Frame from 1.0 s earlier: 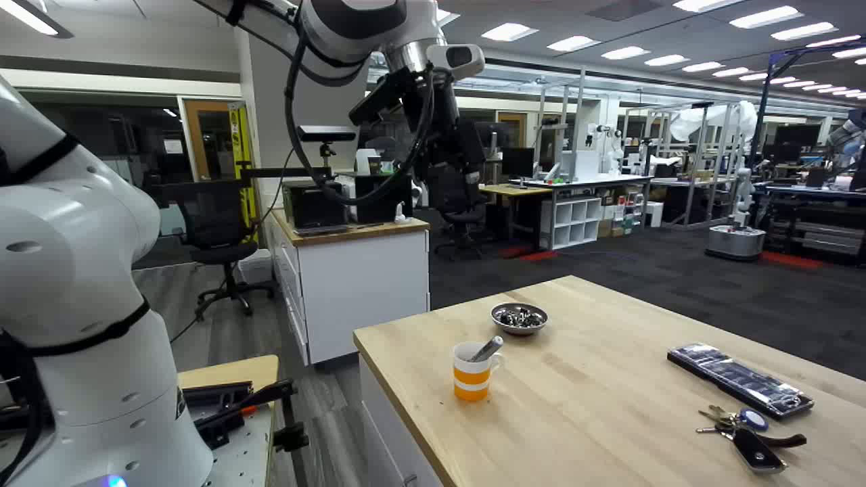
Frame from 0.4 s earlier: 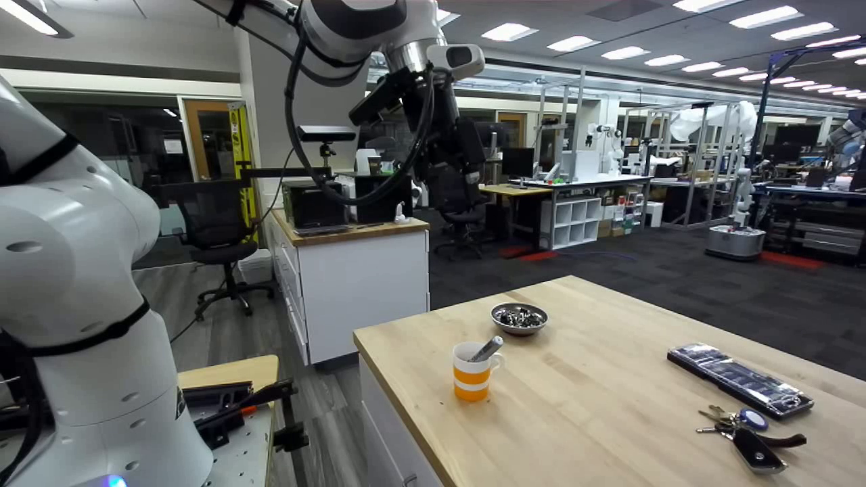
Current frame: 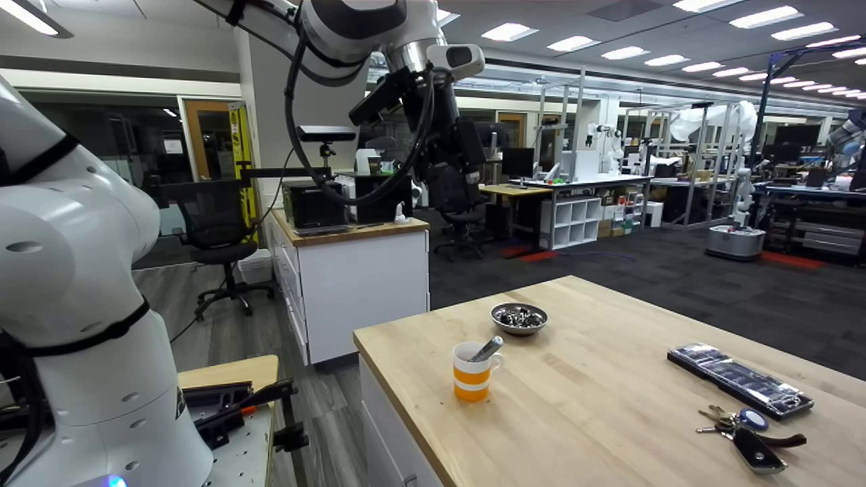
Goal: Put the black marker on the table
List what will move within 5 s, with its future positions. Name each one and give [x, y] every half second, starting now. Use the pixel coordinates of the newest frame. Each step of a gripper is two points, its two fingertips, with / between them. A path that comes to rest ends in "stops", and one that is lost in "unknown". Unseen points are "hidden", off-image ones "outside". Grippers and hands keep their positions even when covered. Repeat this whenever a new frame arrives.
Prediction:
gripper: [475, 200]/[442, 205] [482, 214]/[449, 214] [496, 255]/[460, 247] [499, 287]/[464, 272] [501, 289]/[466, 274] [499, 315]/[464, 296] [504, 329]/[466, 310] [507, 340]/[468, 321] [513, 348]/[473, 328] [525, 354]/[483, 332] [519, 360]/[478, 334]

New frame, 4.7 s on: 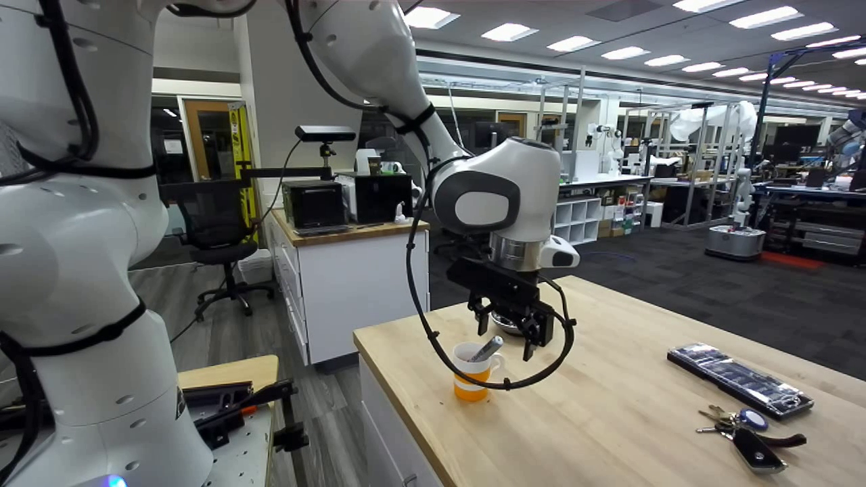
black-capped grey marker: [479, 360] [479, 360] [479, 360] [481, 358] [484, 356] [491, 343] [498, 330] [507, 325] [522, 333] [539, 361] [564, 426]
gripper: [526, 357]/[484, 335] [516, 359]/[476, 333] [513, 365]/[473, 338] [507, 364]/[478, 345] [500, 354]/[488, 345] [499, 350]/[487, 342] [503, 338]/[491, 330] [525, 303]/[512, 296] [543, 300]/[528, 293] [558, 350]/[541, 342] [582, 394]/[563, 385]

